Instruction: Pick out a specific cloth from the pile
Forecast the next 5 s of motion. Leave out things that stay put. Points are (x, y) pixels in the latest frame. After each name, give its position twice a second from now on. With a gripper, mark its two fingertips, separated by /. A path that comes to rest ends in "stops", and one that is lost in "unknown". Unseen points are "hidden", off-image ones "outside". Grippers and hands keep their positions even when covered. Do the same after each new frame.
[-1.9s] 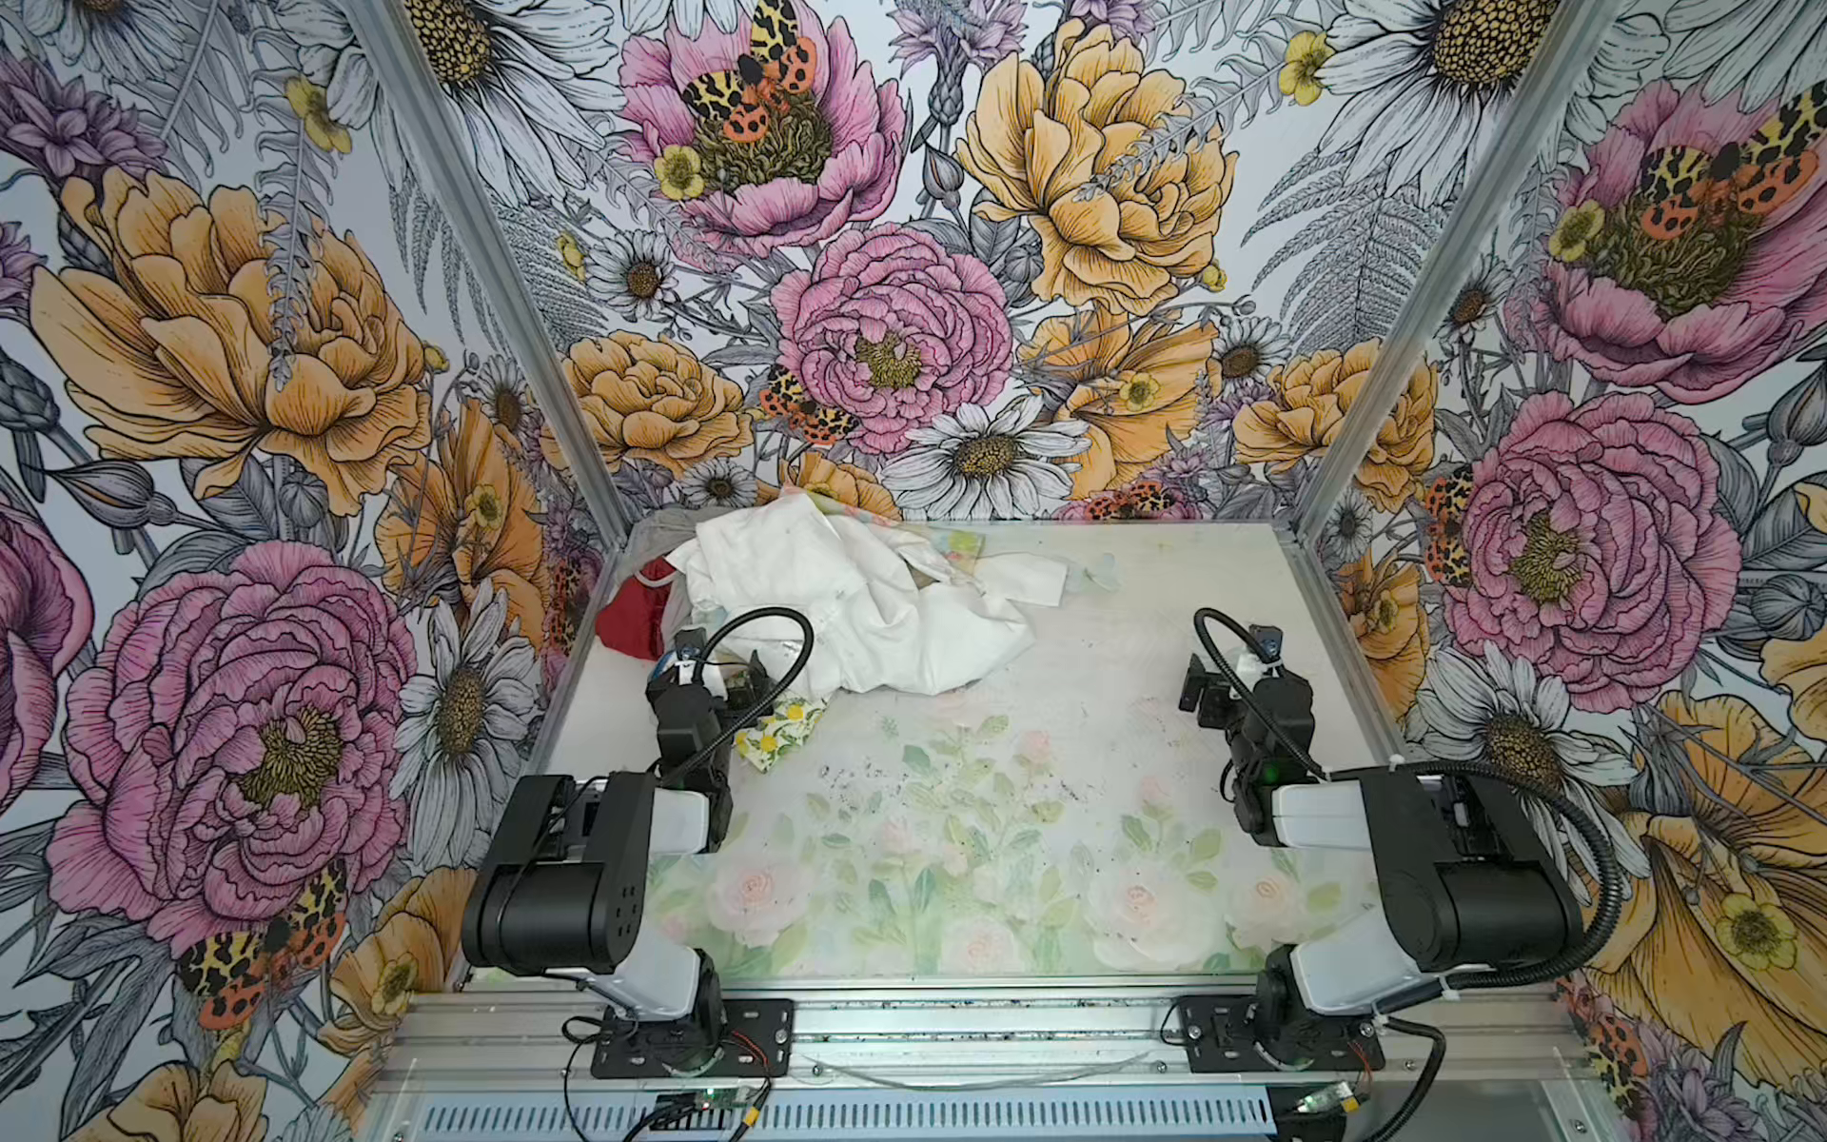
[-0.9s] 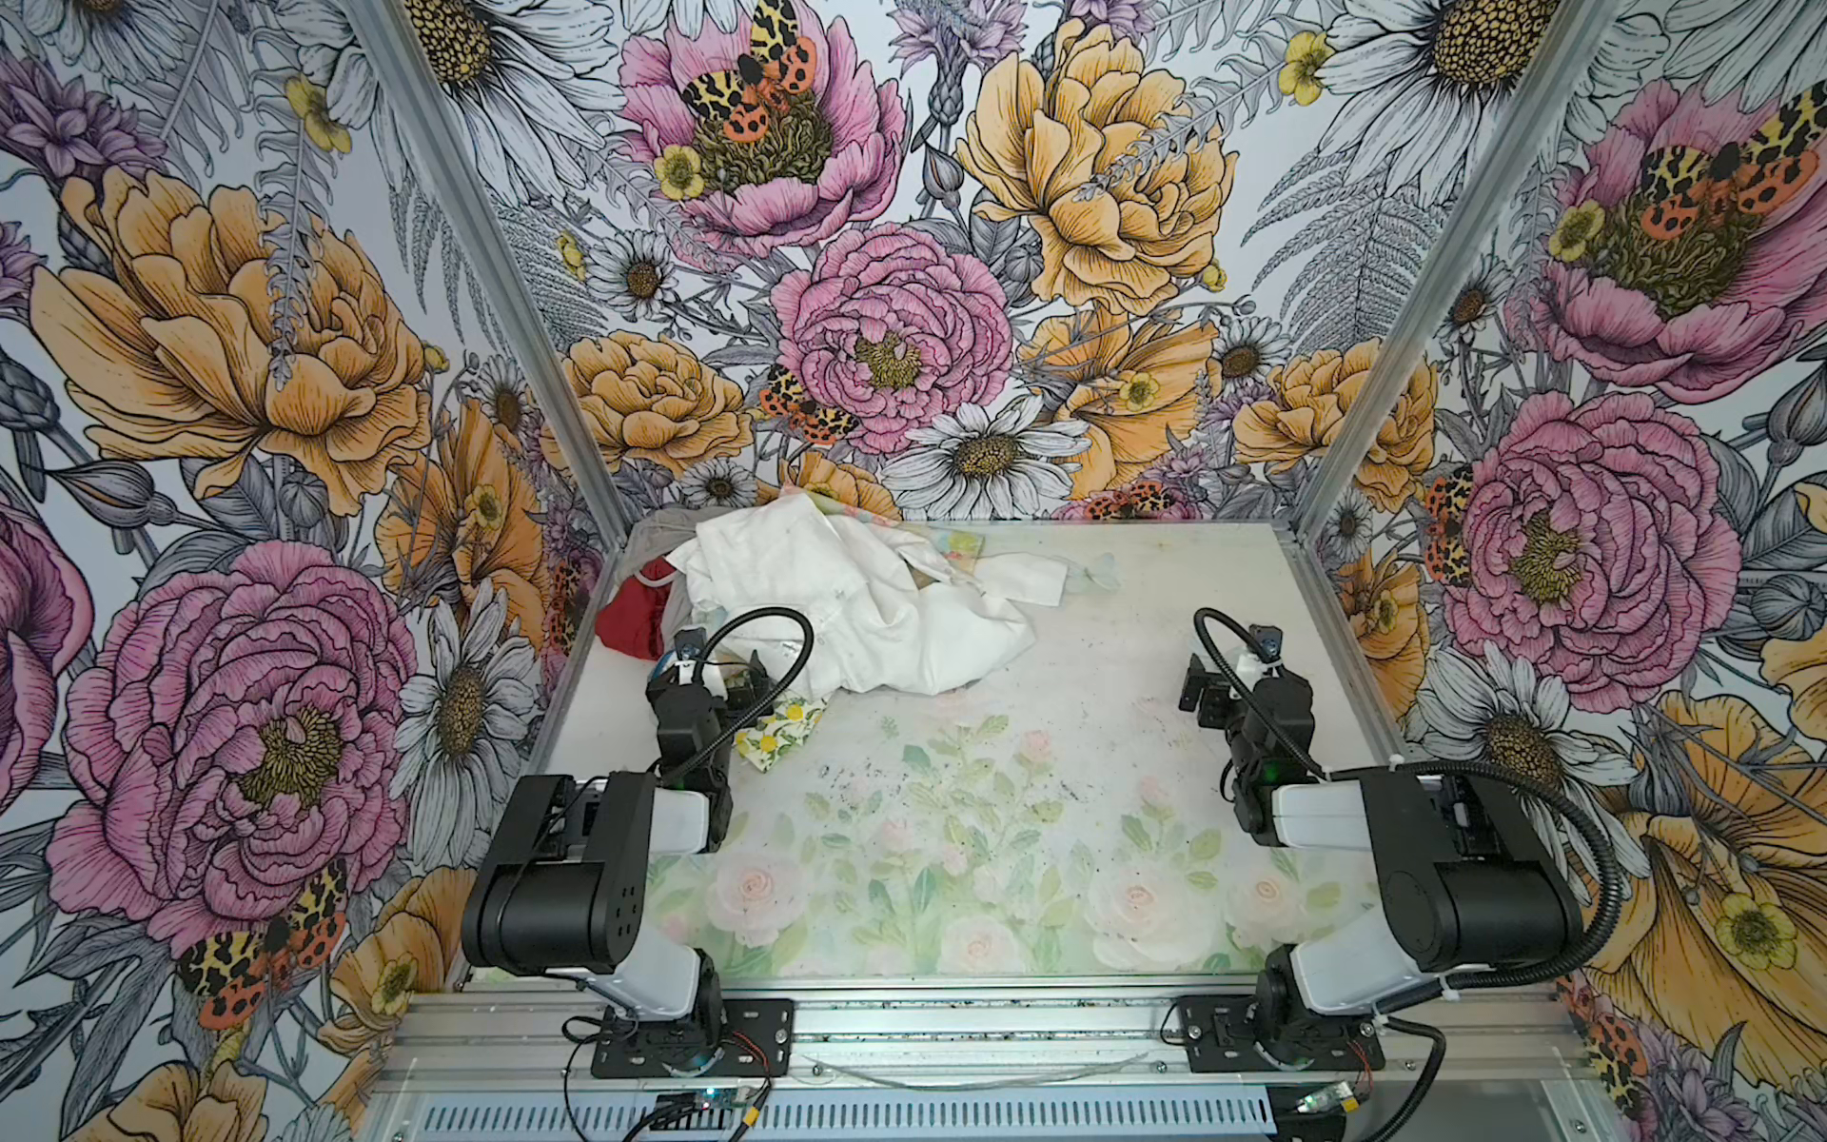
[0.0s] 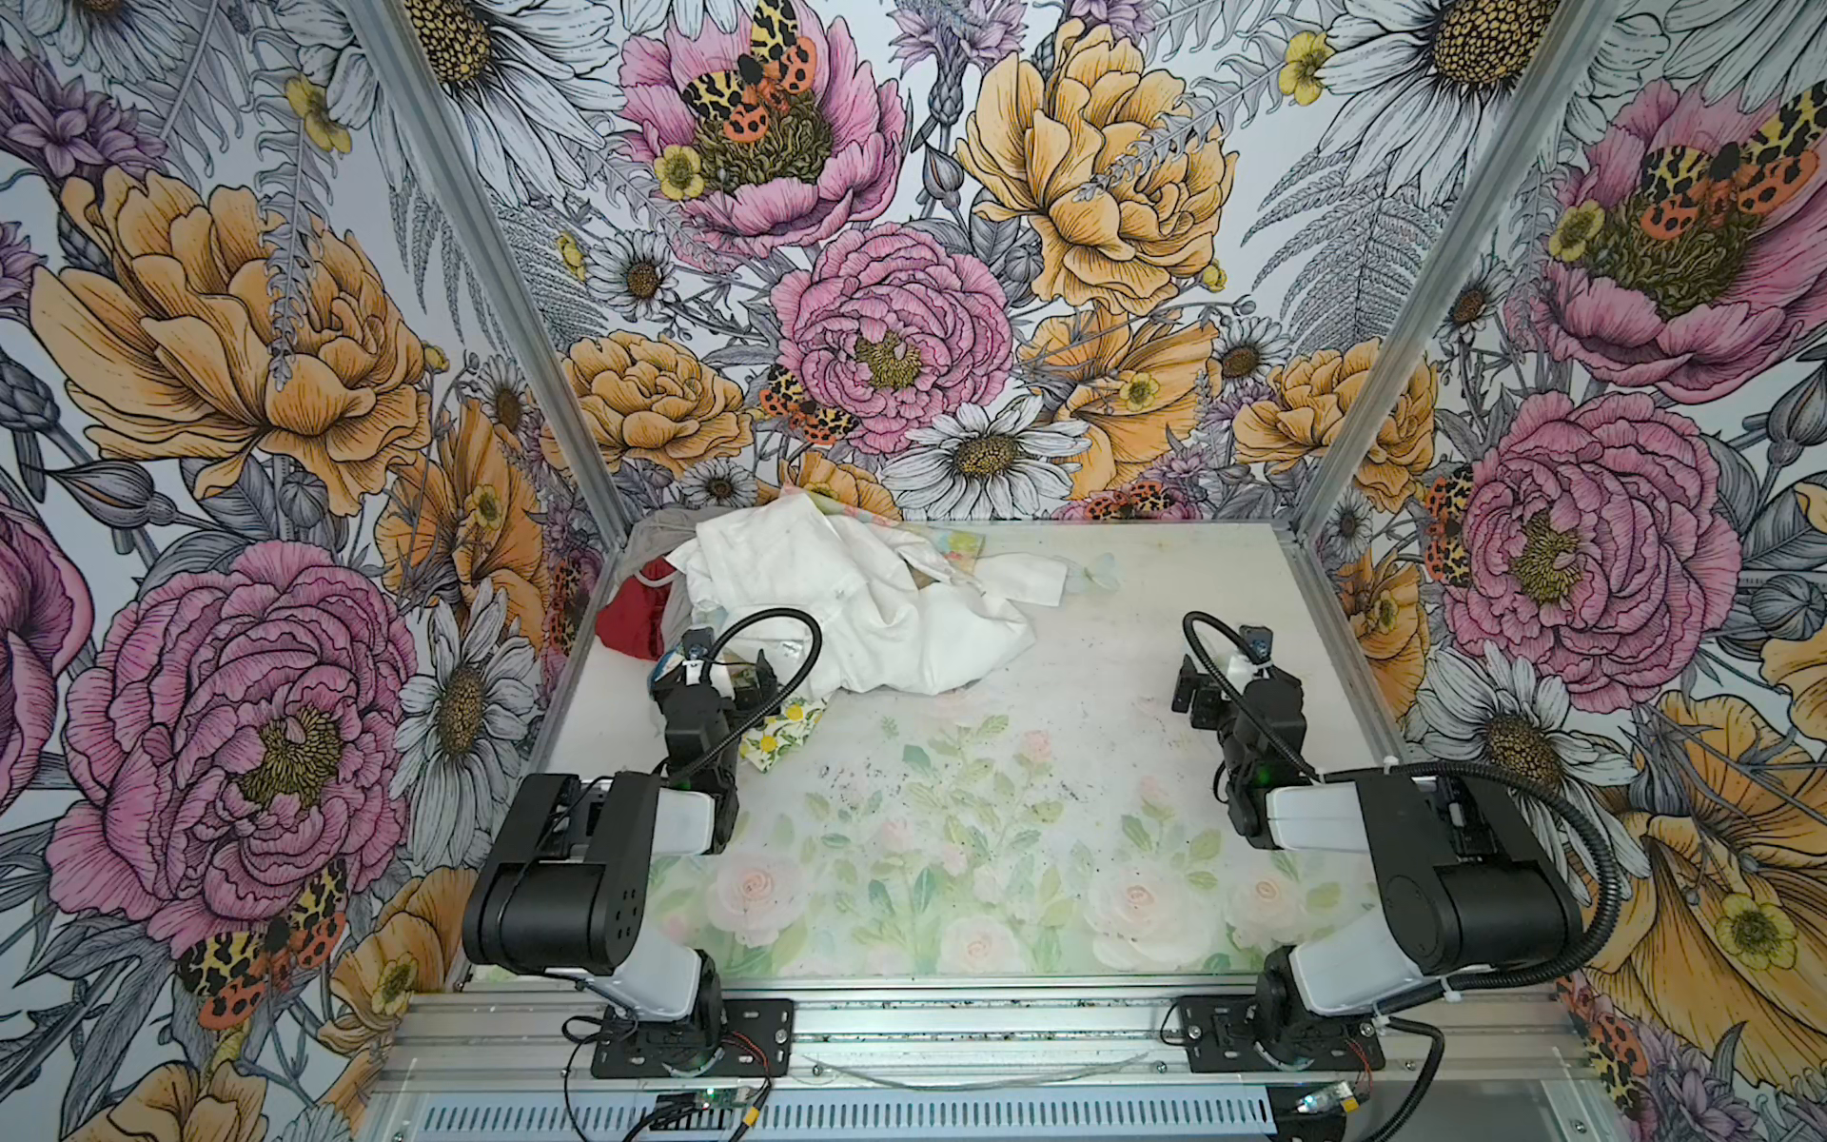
red cloth: (645, 605) (645, 605) (645, 605) (645, 605) (645, 605) (645, 605) (645, 605) (645, 605) (639, 601) (633, 589) (643, 558)
robot's left gripper: (691, 662)/(761, 656) (686, 659)/(758, 653) (655, 616)/(731, 601) (609, 653)/(673, 615) (607, 658)/(644, 622) (626, 660)/(655, 631) (636, 637)/(642, 631) (628, 618)/(629, 617) (593, 547)/(594, 547) (572, 486)/(573, 485) (588, 389)/(588, 388)
robot's right gripper: (1189, 658)/(1259, 667) (1179, 651)/(1255, 655) (1147, 639)/(1225, 630) (1037, 696)/(1095, 646) (988, 757)/(1028, 689) (985, 766)/(1020, 699) (965, 783)/(994, 715) (961, 781)/(990, 715) (951, 774)/(982, 711) (940, 742)/(977, 684) (933, 716)/(977, 665)

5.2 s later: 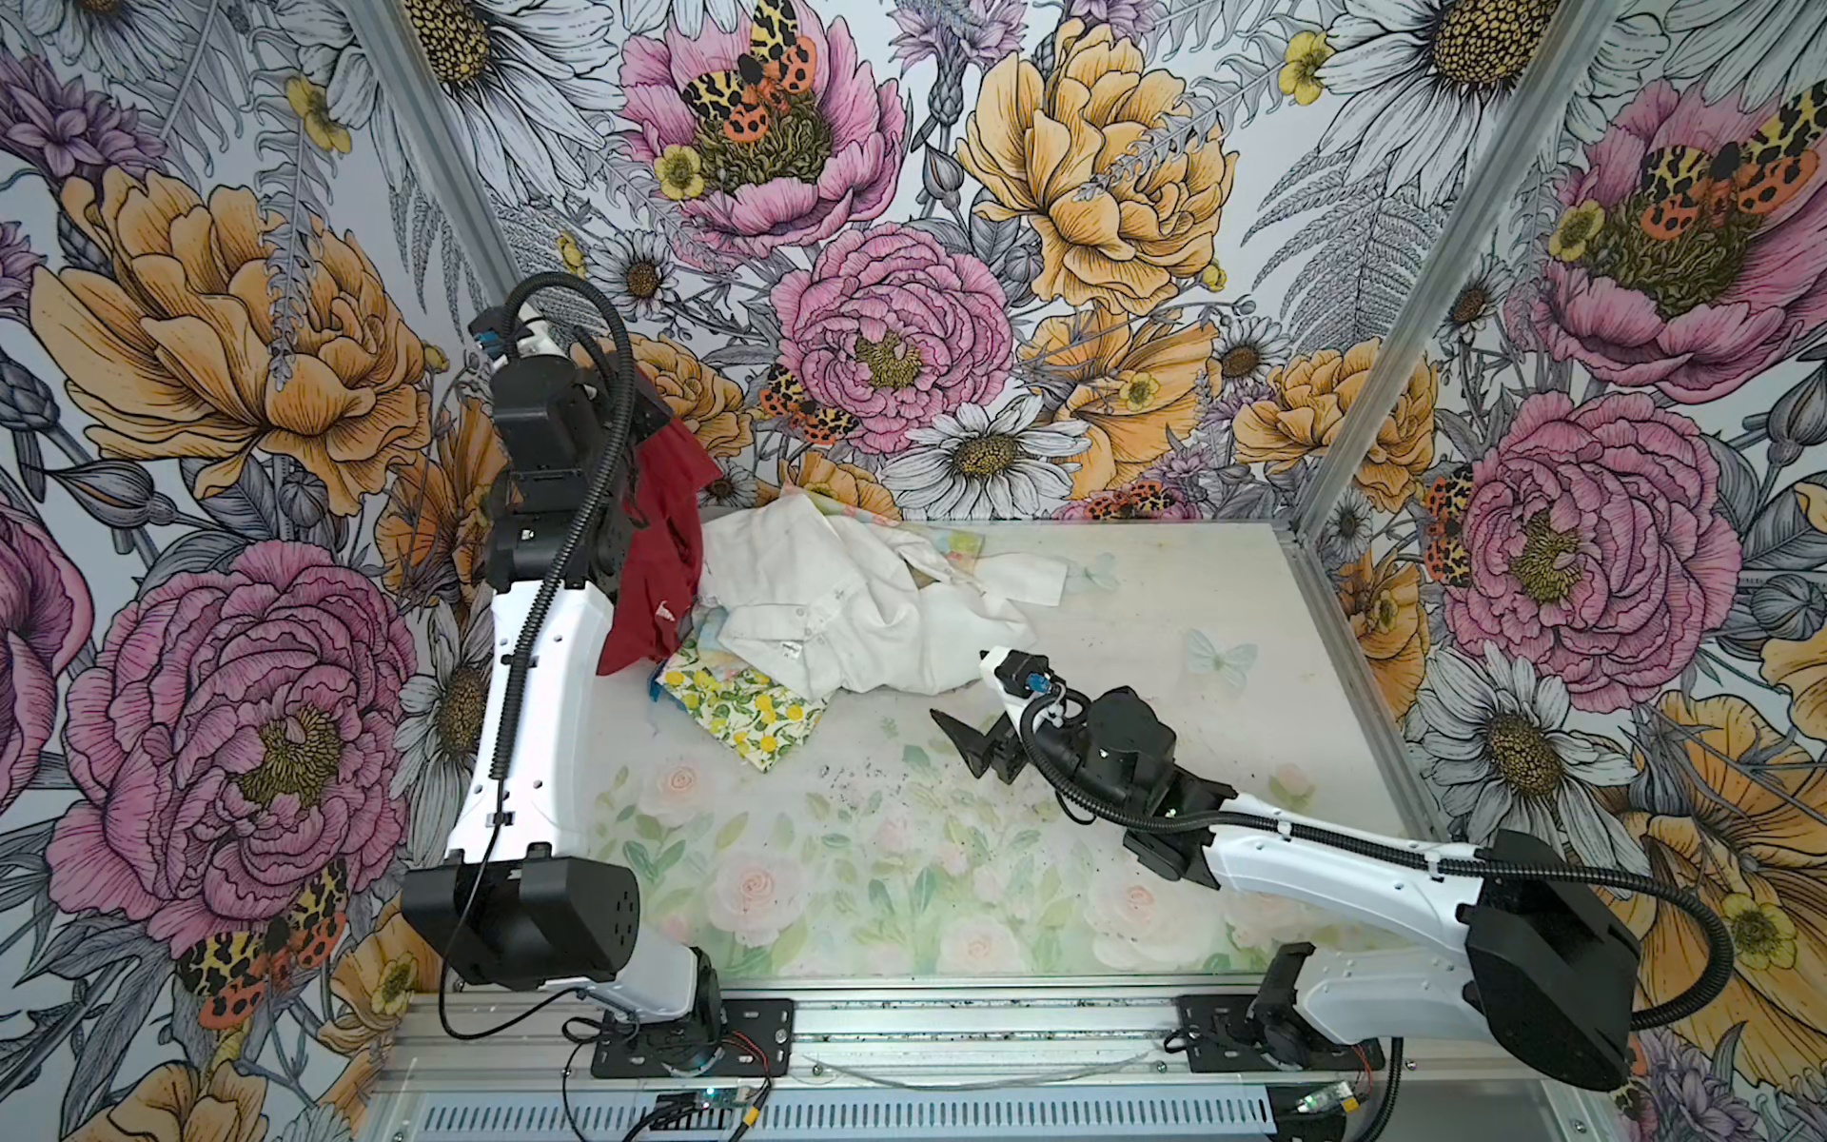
red cloth: (651, 542) (751, 514) (888, 602) (915, 627) (930, 614) (1012, 601) (1131, 613) (1259, 638) (1250, 688) (1229, 735) (1233, 737)
robot's left gripper: (622, 363)/(622, 363) (749, 321)/(750, 320) (951, 416)/(952, 416) (914, 493)/(915, 493) (852, 534)/(872, 534) (864, 566)/(926, 570) (953, 618)/(1023, 636) (1032, 678)/(1102, 715) (1032, 688)/(1100, 726) (996, 686)/(1063, 715) (976, 676)/(1041, 697)
robot's right gripper: (933, 711)/(979, 661) (925, 679)/(974, 630) (882, 611)/(942, 580) (956, 564)/(958, 564) (972, 548)/(974, 548) (1055, 484)/(1057, 484) (1236, 484)/(1237, 484) (1342, 514)/(1345, 514) (1300, 603)/(1301, 604) (1263, 701)/(1264, 701) (1234, 725)/(1236, 726)

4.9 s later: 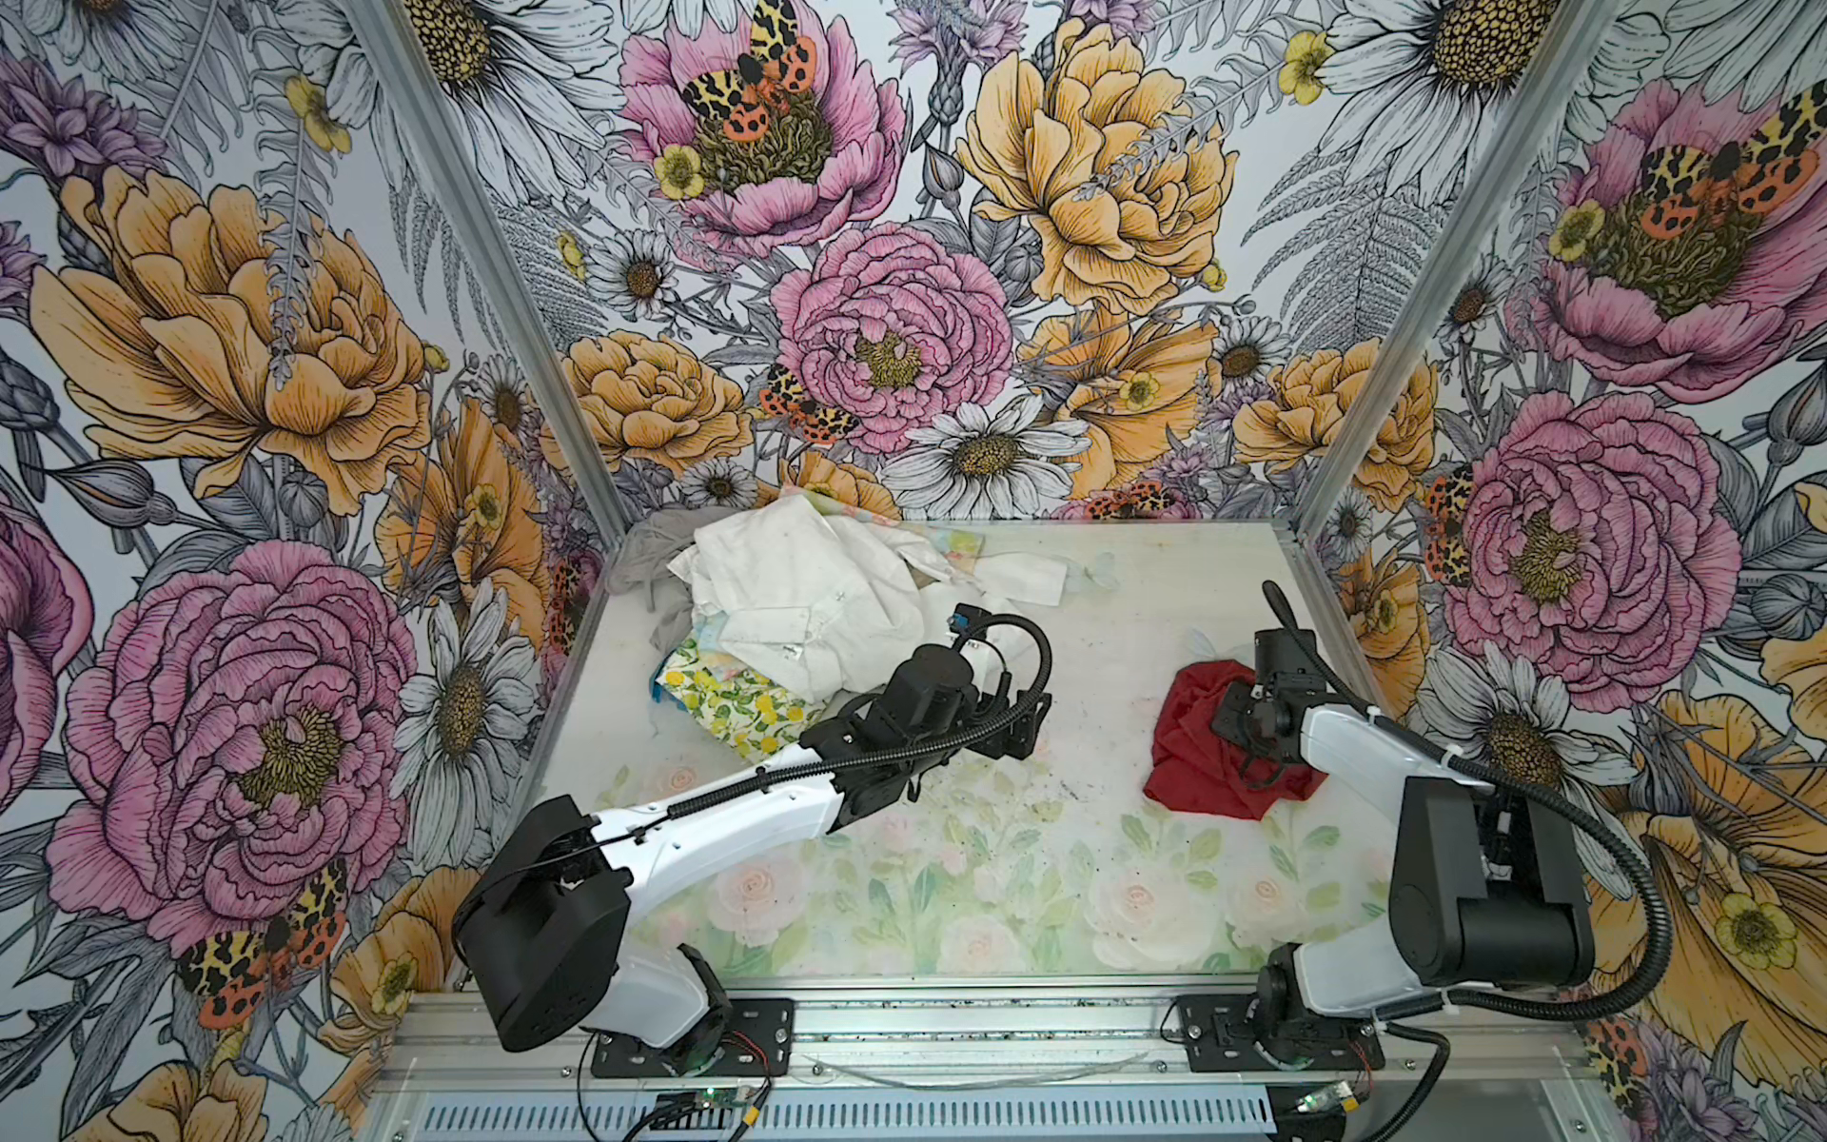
robot's left gripper: (980, 678)/(1046, 702) (950, 658)/(1019, 677) (870, 627)/(946, 633) (768, 606)/(850, 602) (674, 584)/(764, 573) (657, 577)/(744, 562) (664, 622)/(742, 611) (662, 637)/(737, 625) (676, 659)/(748, 650) stops
robot's right gripper: (1236, 727)/(1237, 728) (1230, 706)/(1233, 708) (1220, 692)/(1248, 707) (1233, 659)/(1275, 680) (1214, 601)/(1284, 627) (1213, 573)/(1292, 587) (1211, 601)/(1290, 610) (1208, 631)/(1285, 641) (1196, 648)/(1270, 656) (1193, 653)/(1267, 660) (1183, 671)/(1253, 677)

